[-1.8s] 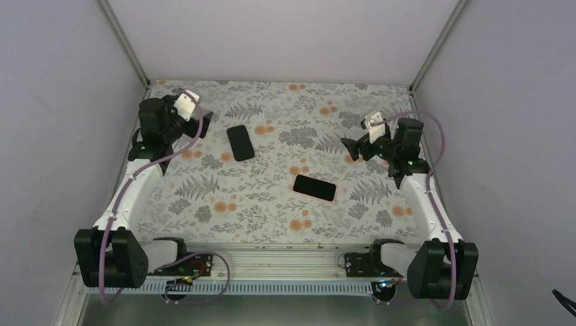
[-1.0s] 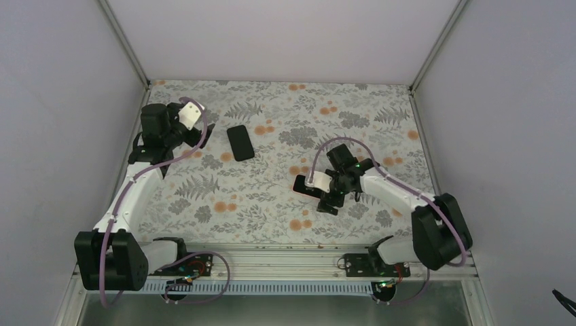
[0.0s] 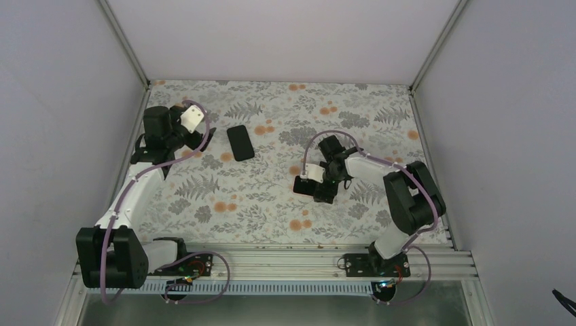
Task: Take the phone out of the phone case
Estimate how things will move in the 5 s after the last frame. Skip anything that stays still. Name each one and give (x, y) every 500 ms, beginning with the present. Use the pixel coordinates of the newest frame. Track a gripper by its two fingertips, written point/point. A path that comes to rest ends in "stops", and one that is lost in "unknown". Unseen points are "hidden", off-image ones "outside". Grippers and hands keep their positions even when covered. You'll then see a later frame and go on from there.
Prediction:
blue-edged phone with black screen: (314, 187) (315, 183) (312, 180) (294, 159) (285, 148) (284, 146) stops
pink phone case: (314, 187) (315, 183) (312, 180) (294, 159) (285, 148) (284, 146) (284, 145) stops
left gripper: (215, 128)/(203, 151) (227, 143)/(213, 160) (253, 144)/(238, 155) (267, 138)/(259, 146) (275, 138)/(270, 143) stops
right gripper: (314, 199)/(332, 203) (316, 194)/(333, 195) (312, 190)/(330, 193) (295, 169)/(311, 174) (284, 157)/(300, 164) (282, 155)/(298, 163) (288, 155)/(306, 163) (299, 152)/(318, 162) (307, 148)/(326, 160) stops

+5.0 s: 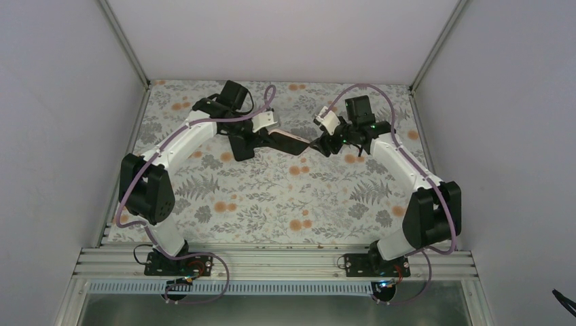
blue-edged phone with black screen: (286, 142) (287, 148) (288, 151) stops
pink phone case: (286, 141) (288, 147) (289, 151) stops
right gripper: (310, 145)/(328, 157) (312, 140)/(330, 152) (314, 143)/(334, 154) (312, 149)/(333, 159) (310, 155)/(332, 164) stops

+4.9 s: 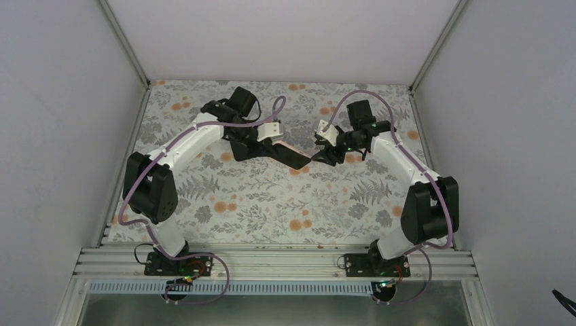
blue-edged phone with black screen: (288, 154) (287, 153) (287, 152) (287, 157) (285, 168) (283, 170) (290, 152) (303, 118) (308, 99) (306, 96) (303, 94)
pink phone case: (289, 153) (288, 152) (288, 151) (287, 156) (286, 167) (283, 170) (290, 152) (304, 118) (309, 99) (307, 96) (304, 94)
left gripper: (275, 145)/(271, 153) (275, 144)/(270, 152) (275, 143)/(270, 151) (275, 147)/(269, 155) (274, 157)/(269, 164) (273, 160)/(268, 166) (283, 141)/(278, 148) (296, 117)/(298, 126) (300, 108)/(307, 117) (299, 106)/(306, 112) (298, 103)/(305, 107)
right gripper: (311, 159)/(334, 166) (310, 157)/(332, 164) (309, 155)/(330, 162) (304, 157)/(325, 162) (295, 160)/(310, 170) (292, 162)/(300, 172) (301, 150)/(306, 158) (314, 124)/(316, 131) (317, 109)/(319, 116) (315, 107)/(318, 114) (313, 104)/(316, 112)

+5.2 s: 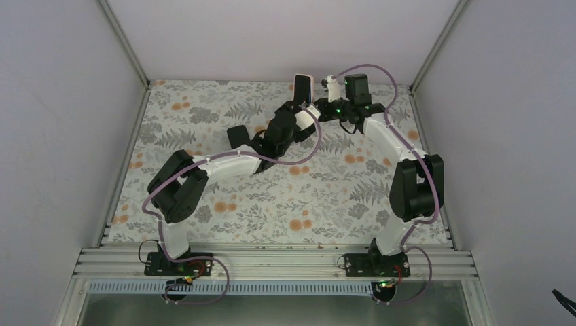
blue-edged phone with black screen: (302, 93) (305, 89) (304, 87) (307, 85) (305, 93) (303, 100) (319, 109) (319, 112) (314, 102) (309, 91) (307, 87)
pink phone case: (303, 93) (306, 89) (305, 87) (310, 86) (308, 94) (306, 100) (321, 109) (321, 112) (316, 102) (311, 91) (309, 87)
left gripper: (298, 103)/(304, 105) (298, 102)/(304, 105) (294, 104)/(301, 107) (296, 104)/(301, 106) (292, 113)/(297, 114) (289, 120)/(295, 120) (278, 109)/(287, 117) (280, 106)/(290, 117) (286, 102)/(299, 113) (293, 97)/(308, 110) (296, 98)/(307, 108)
right gripper: (312, 104)/(315, 112) (312, 101)/(313, 109) (307, 99)/(309, 106) (307, 96)/(309, 103) (305, 105)/(307, 111) (304, 111)/(305, 117) (325, 116)/(327, 124) (327, 117)/(329, 125) (322, 109)/(323, 118) (316, 102)/(318, 110) (314, 97)/(315, 105)

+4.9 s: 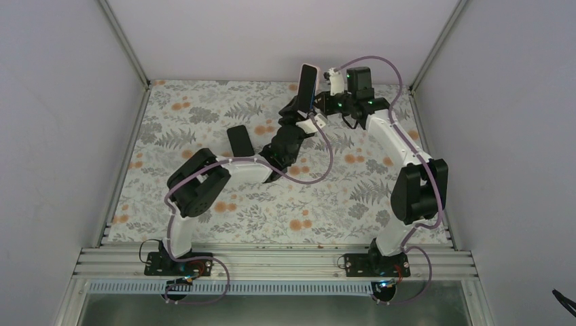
blue-edged phone with black screen: (307, 87) (305, 86) (310, 78) (302, 84) (280, 101) (242, 124) (204, 147) (203, 157) (204, 162) (207, 155) (211, 147)
pink phone case: (309, 87) (308, 86) (312, 80) (315, 88) (319, 106) (327, 134) (334, 163) (343, 165) (347, 166) stops
left gripper: (296, 97)/(308, 109) (295, 103)/(303, 106) (300, 97)/(307, 100) (289, 101)/(296, 103) (268, 117)/(275, 118) (233, 139)/(240, 140) (198, 162)/(204, 162) (197, 170)/(204, 171) (198, 173)/(206, 175) (200, 158)/(210, 152) (207, 138)/(220, 125)
right gripper: (314, 97)/(316, 105) (311, 95)/(313, 104) (312, 90)/(314, 97) (319, 96)/(321, 103) (327, 113)/(328, 121) (335, 139)/(335, 146) (343, 164)/(342, 171) (351, 167)/(349, 173) (357, 161)/(354, 170) (360, 147)/(362, 158) (356, 135)/(368, 145)

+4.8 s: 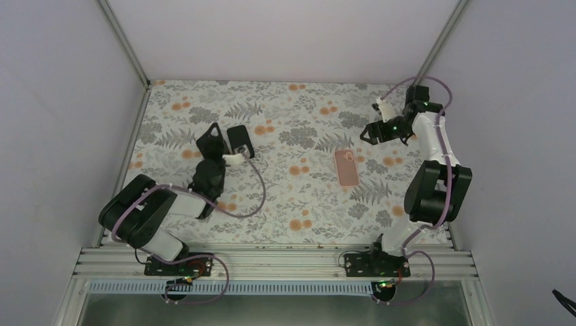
all-black phone: (240, 142) (240, 142) (240, 142) (247, 153) (256, 166) (265, 179) (265, 179) (268, 181) (271, 185) stops
left gripper: (203, 140)/(216, 124) (214, 135)/(227, 126) (225, 130)/(238, 128) (230, 138)/(243, 136) (234, 150)/(247, 146) (237, 162)/(250, 155) (242, 164)/(253, 158) (247, 172)/(256, 165) (252, 185)/(258, 176) (247, 191)/(254, 183) (244, 193)/(252, 187)
right gripper: (361, 135)/(373, 145) (345, 136)/(359, 144) (329, 138)/(345, 143) (316, 155)/(333, 158) (303, 178)/(320, 178) (289, 200)/(308, 197) (281, 195)/(299, 196) (281, 184)/(297, 188) (289, 171)/(302, 176) (293, 174)/(306, 177) (293, 176)/(306, 174)

